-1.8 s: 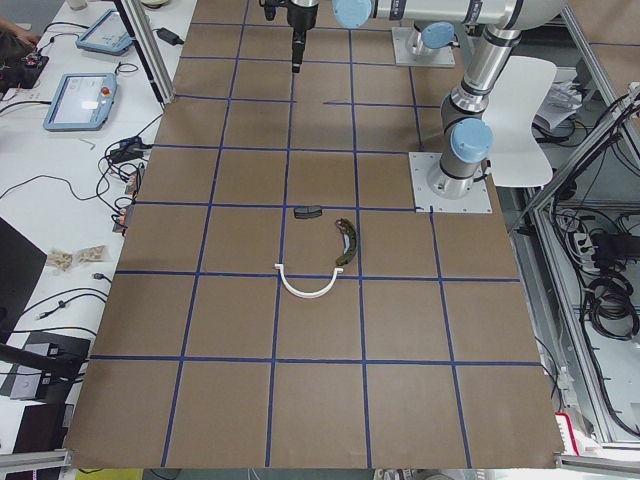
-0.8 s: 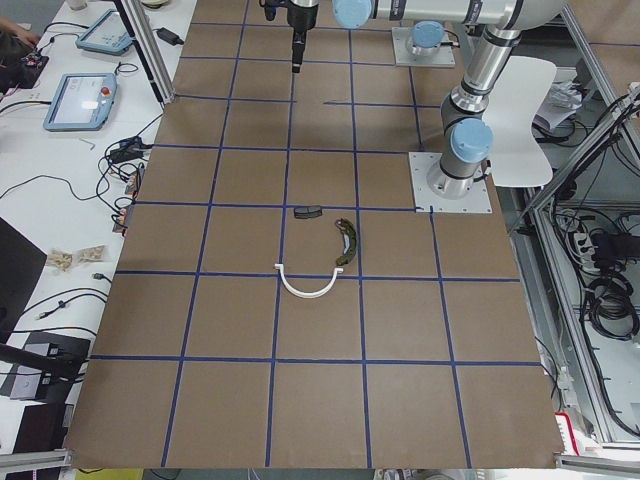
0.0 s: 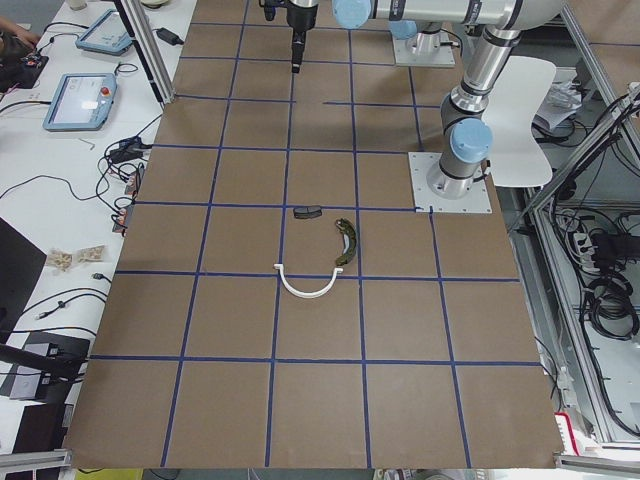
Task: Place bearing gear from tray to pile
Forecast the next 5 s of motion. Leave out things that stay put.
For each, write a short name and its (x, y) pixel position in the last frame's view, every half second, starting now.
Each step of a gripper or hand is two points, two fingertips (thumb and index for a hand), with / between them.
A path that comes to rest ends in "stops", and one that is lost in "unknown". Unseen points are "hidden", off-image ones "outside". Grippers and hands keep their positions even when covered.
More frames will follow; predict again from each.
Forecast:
robot's right gripper: outside outside outside outside outside outside outside outside (292, 2)/outside (294, 51)/(295, 48) (299, 97)/(300, 93)

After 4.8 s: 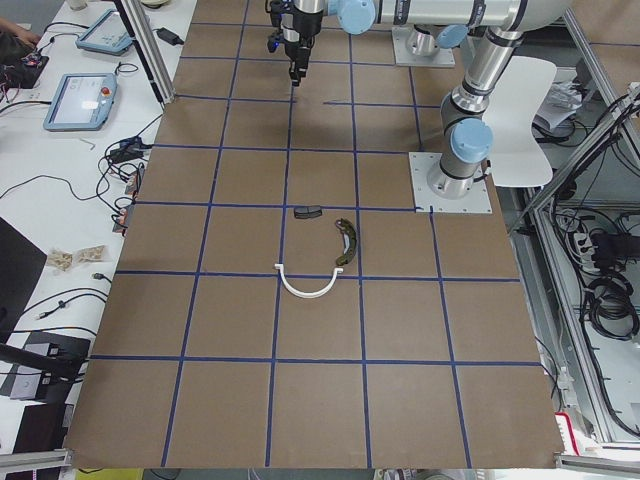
robot's left gripper: (302, 77)/(303, 58) (300, 77)/(302, 58) (300, 77)/(302, 58) (301, 78)/(301, 59) (301, 78)/(300, 61) (300, 88)/(299, 72) (301, 98)/(300, 83) (300, 104)/(300, 89) (298, 110)/(297, 95) (296, 111)/(296, 98) (296, 106)/(296, 102)
robot's right gripper: (297, 85)/(298, 82) (298, 102)/(299, 98) (282, 76)/(286, 64) (282, 6)/outside outside outside outside outside stops

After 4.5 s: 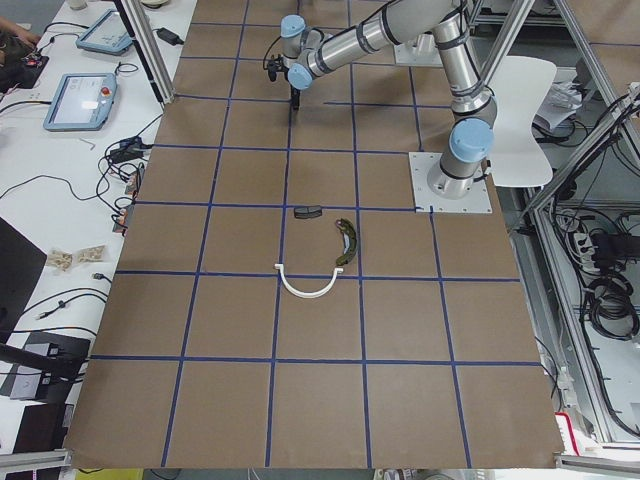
small black bearing gear: hidden hidden hidden (270, 136) (270, 167) (277, 209) (285, 242) (296, 241) (303, 241) stops
robot's left gripper: (296, 111)/(296, 98) (296, 106)/(296, 102) (288, 107)/(288, 102) (275, 131)/(276, 126) (268, 178)/(270, 173) (278, 231)/(280, 225) (293, 242)/(295, 235) (296, 244)/(301, 226) (278, 228)/(286, 204) (272, 205)/(279, 183) (271, 185)/(277, 164)
robot's right gripper: outside outside outside outside outside outside outside (291, 31)/(289, 29) (292, 78)/(292, 75) (298, 107)/(297, 104) (288, 80)/(285, 69)

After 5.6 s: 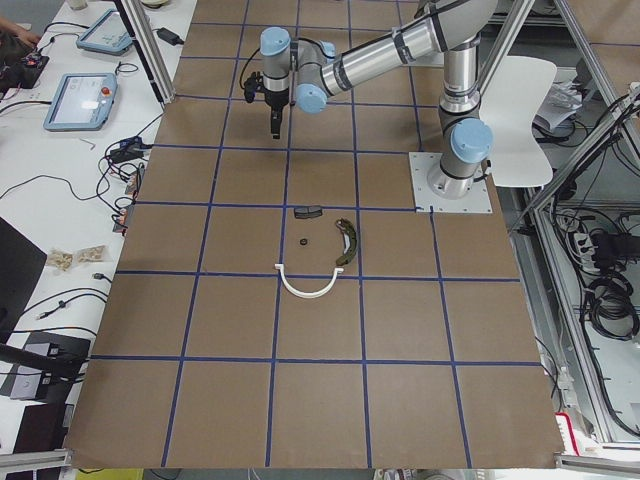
small black bearing gear: hidden hidden hidden hidden hidden hidden (284, 105) (273, 140) (271, 175) (287, 211) (295, 225)
human hand: (38, 38)/(36, 45) (38, 38)/(36, 45) (38, 38)/(36, 45) (38, 38)/(36, 45) (38, 38)/(36, 45) (35, 33)/(35, 40) (28, 21)/(31, 28) outside outside (32, 11)/(36, 19) outside
robot's left gripper: (277, 138)/(280, 120) (292, 111)/(291, 94) (296, 110)/(296, 93) (293, 111)/(293, 94) (291, 109)/(291, 96) (292, 104)/(292, 100) (284, 103)/(285, 99) (270, 136)/(271, 131) (272, 181)/(274, 176) (291, 218)/(293, 212) (299, 230)/(300, 224)

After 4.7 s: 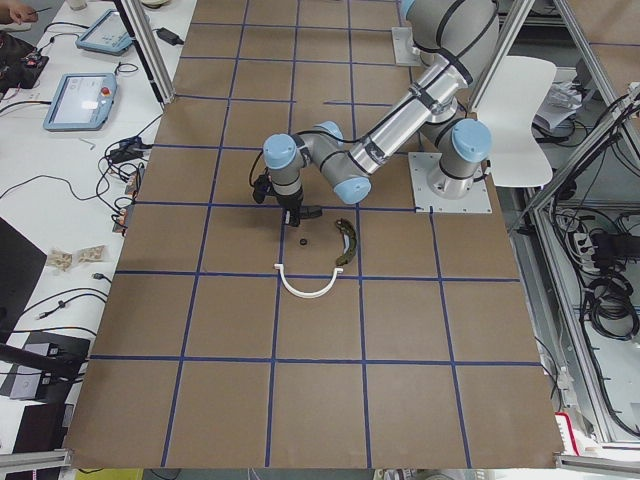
robot's left gripper: (296, 226)/(297, 220) (300, 230)/(301, 224) (300, 230)/(301, 224) (301, 233)/(302, 227) (300, 234)/(301, 227) (291, 234)/(297, 213) (285, 187)/(289, 165) (288, 107)/(289, 88) (296, 79)/(296, 60) (298, 76)/(300, 56) (297, 71)/(300, 52)

